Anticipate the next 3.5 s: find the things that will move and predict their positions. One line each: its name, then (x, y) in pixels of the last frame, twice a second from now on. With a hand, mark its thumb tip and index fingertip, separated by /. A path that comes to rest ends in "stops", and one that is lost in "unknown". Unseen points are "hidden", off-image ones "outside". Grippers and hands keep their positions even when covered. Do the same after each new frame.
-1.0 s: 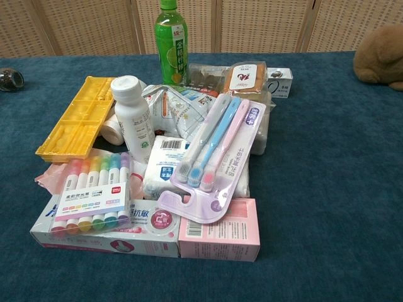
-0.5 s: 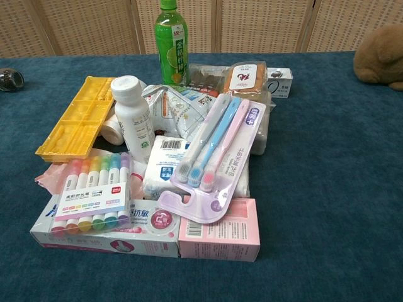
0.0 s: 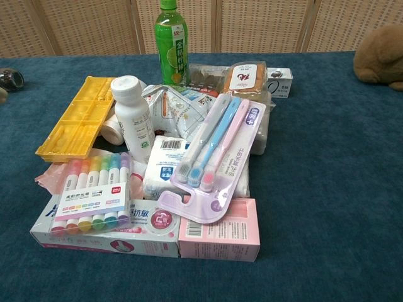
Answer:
yellow plastic paint palette: (81, 118) (81, 118) (79, 118) (75, 113) (72, 113) (72, 113) (74, 114) (77, 114)
left robot hand: (0, 154)/(7, 96) (55, 186)/(103, 132) (57, 183)/(101, 133) (11, 172)/(51, 118) (6, 129)/(31, 68) (38, 128)/(50, 74) (66, 132)/(73, 86) (80, 138)/(89, 95)

